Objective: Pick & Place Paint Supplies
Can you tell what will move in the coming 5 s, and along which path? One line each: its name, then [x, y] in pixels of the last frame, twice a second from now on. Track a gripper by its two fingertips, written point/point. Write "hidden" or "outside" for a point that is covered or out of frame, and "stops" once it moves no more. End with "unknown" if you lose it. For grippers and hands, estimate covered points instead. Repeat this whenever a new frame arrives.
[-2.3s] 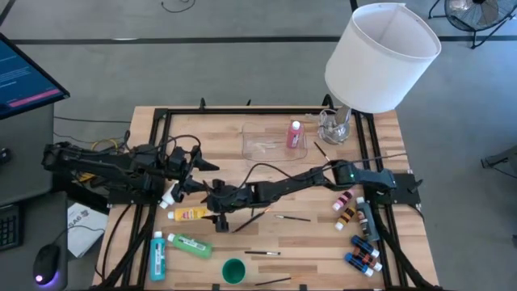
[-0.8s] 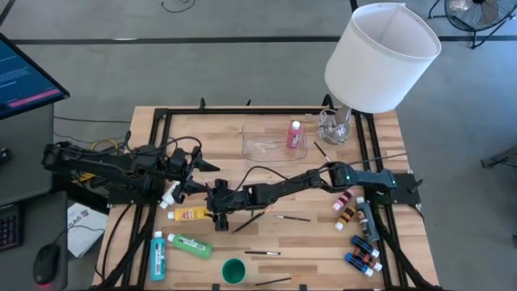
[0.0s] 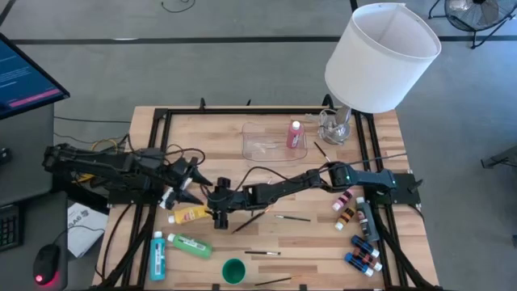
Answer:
yellow paint bottle: [191, 214] [190, 212] [189, 211] [191, 211] [191, 210] [192, 213] [195, 214] [197, 214] [200, 214] [201, 210] [201, 208]
robot's left gripper: [211, 188]/[204, 201] [201, 184]/[193, 198] [204, 185]/[197, 200] [199, 194]/[189, 208] stops
robot's right gripper: [206, 210]/[207, 197] [203, 212]/[203, 199] [203, 209]/[202, 195] [205, 214]/[204, 201] [205, 213]/[204, 199] [210, 213]/[208, 201] [212, 217]/[211, 206] [222, 212]/[221, 201] [216, 217]/[214, 203] [208, 216]/[208, 201] [209, 213]/[209, 199]

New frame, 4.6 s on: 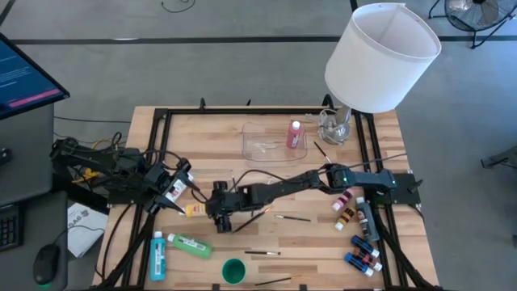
yellow paint bottle: [201, 209] [200, 208] [196, 213] [200, 212] [214, 209] [222, 200] [231, 191] [245, 175] [249, 161] [247, 158] [246, 156]
robot's left gripper: [198, 194]/[188, 208] [198, 193]/[188, 208] [199, 194]/[188, 208] [199, 194]/[188, 208] [199, 193]/[188, 208] [199, 192]/[189, 207] [201, 190]/[192, 205] [204, 186]/[197, 201] [221, 165]/[220, 182] [237, 157]/[237, 174] [235, 153]/[234, 172]
robot's right gripper: [208, 215]/[208, 201] [210, 215]/[209, 201] [210, 215]/[210, 202] [213, 214]/[213, 205] [228, 210]/[227, 201] [242, 214]/[240, 205] [247, 199]/[244, 189] [264, 175]/[262, 164] [264, 165]/[261, 153] [260, 163]/[257, 151] [259, 163]/[257, 151]

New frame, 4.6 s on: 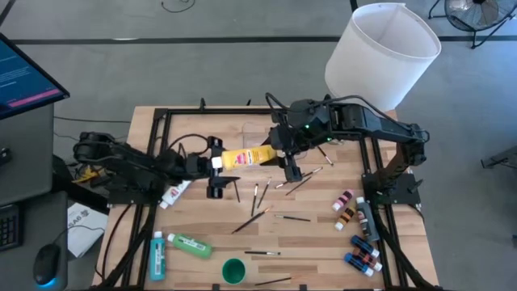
yellow paint bottle: [246, 158] [246, 155] [246, 153] [246, 152] [246, 151] [246, 151] [248, 152] [249, 153] [259, 154] [278, 150] [290, 133]
robot's left gripper: [239, 157]/[239, 174] [234, 152]/[234, 171] [233, 148]/[234, 167] [233, 145]/[233, 164] [239, 146]/[239, 164] [238, 146]/[238, 163] [240, 147]/[240, 158] [243, 147]/[244, 157] [250, 146]/[251, 155] [280, 143]/[282, 151] [291, 125]/[293, 131]
robot's right gripper: [260, 164]/[257, 151] [259, 163]/[256, 150] [258, 160]/[256, 147] [258, 159]/[256, 146] [258, 158]/[257, 146] [259, 157]/[258, 145] [260, 157]/[258, 144] [267, 162]/[265, 144] [289, 176]/[286, 155] [314, 178]/[311, 159] [325, 181]/[322, 162]

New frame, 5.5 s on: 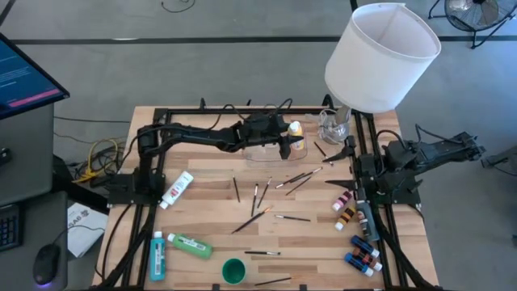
robot's left gripper: [299, 129]/[301, 135] [298, 133]/[300, 138] [298, 135]/[301, 140] [303, 134]/[306, 139] [300, 137]/[303, 142] [300, 136]/[303, 141] [300, 134]/[304, 141] [297, 136]/[302, 144] [296, 136]/[300, 144] [289, 137]/[294, 145] [289, 146]/[291, 150]

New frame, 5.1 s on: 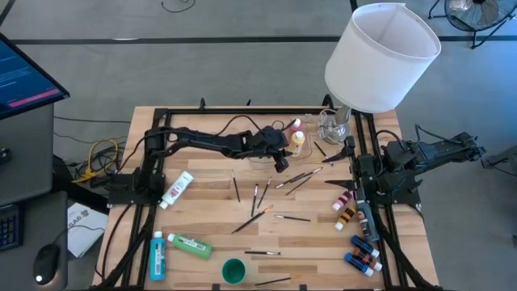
robot's left gripper: [288, 147]/[290, 150] [288, 150]/[288, 150] [291, 145]/[291, 145] [292, 147]/[292, 147] [291, 151]/[291, 151] [292, 147]/[292, 147] [289, 148]/[289, 148] [278, 148]/[278, 148] [265, 158]/[265, 158] [258, 160]/[258, 160] [241, 158]/[241, 158]
robot's right gripper: [324, 182]/[321, 163] [324, 181]/[321, 163] [324, 181]/[321, 163] [324, 181]/[321, 163] [324, 181]/[321, 163] [324, 181]/[321, 163] [324, 182]/[321, 163] [322, 183]/[319, 164] [317, 181]/[315, 163] [302, 169]/[302, 152] [295, 167]/[297, 151]

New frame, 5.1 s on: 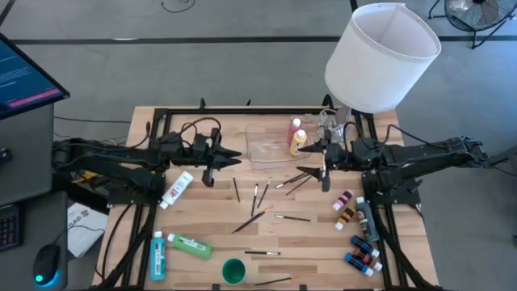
robot's left gripper: [242, 157]/[242, 157] [245, 158]/[245, 158] [247, 158]/[247, 158] [248, 159]/[248, 159] [248, 159]/[248, 159] [248, 162]/[248, 162] [247, 165]/[247, 165] [246, 170]/[246, 170] [244, 175]/[244, 175] stops
robot's right gripper: [295, 167]/[297, 151] [291, 167]/[292, 151] [289, 174]/[290, 157] [282, 172]/[285, 158] [317, 186]/[322, 173] [349, 207]/[348, 194] [342, 222]/[339, 212] [336, 228]/[334, 219] [343, 233]/[341, 225] [355, 227]/[353, 220] [352, 218]/[350, 211]

